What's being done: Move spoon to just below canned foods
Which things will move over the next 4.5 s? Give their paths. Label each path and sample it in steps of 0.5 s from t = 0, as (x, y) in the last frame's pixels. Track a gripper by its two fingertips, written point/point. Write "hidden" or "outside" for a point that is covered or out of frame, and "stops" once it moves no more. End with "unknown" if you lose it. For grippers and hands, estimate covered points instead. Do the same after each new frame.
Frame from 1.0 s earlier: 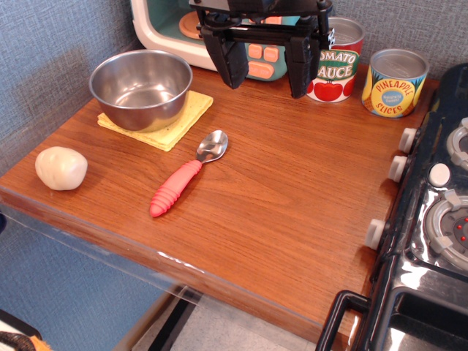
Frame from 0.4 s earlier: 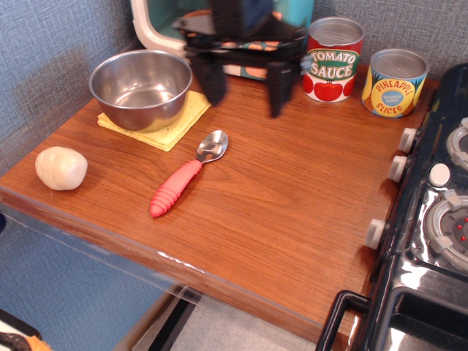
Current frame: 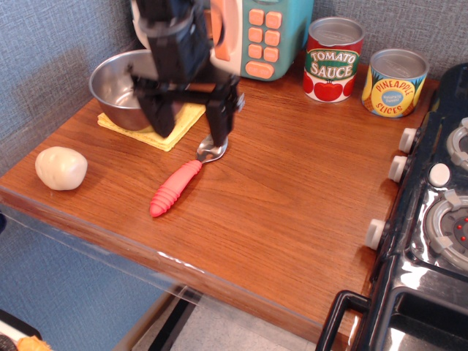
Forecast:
red-handled metal spoon: (188, 173) (188, 173) (190, 174) (214, 171) (251, 166) (288, 162) (318, 160) (335, 163) stops
black robot gripper: (165, 136)/(219, 146) (163, 168)/(210, 176) (178, 176)/(210, 184) (208, 170)/(229, 176) (244, 165)/(266, 169) (281, 160)/(304, 162) (309, 158)/(335, 160) (320, 156)/(357, 159) (317, 132)/(378, 135) (267, 118)/(329, 130)

